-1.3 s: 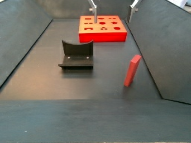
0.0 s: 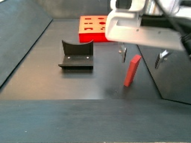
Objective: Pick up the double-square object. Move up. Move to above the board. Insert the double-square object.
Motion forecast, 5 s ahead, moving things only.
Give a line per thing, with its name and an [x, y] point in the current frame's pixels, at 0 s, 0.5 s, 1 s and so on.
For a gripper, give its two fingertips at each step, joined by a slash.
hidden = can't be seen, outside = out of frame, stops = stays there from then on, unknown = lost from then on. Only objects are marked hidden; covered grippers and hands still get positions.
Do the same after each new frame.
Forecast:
red double-square peg: [132, 70] [135, 71] [138, 71] [139, 66] [139, 56] [138, 40] [135, 19] [135, 6] hidden hidden hidden
gripper: [125, 62]/[154, 67] [132, 66]/[145, 69] [132, 66]/[145, 68] [133, 63]/[145, 65] [136, 51]/[149, 54] [131, 34]/[146, 36] [129, 10]/[146, 12] outside outside outside outside

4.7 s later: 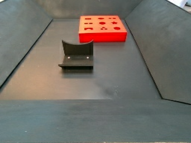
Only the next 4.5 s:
red double-square peg: hidden hidden hidden hidden [95, 1] [95, 1] [96, 2] [95, 3] [90, 6] [89, 11]
gripper: outside outside outside outside outside outside outside outside outside/[92, 1] [90, 7]/[90, 10]

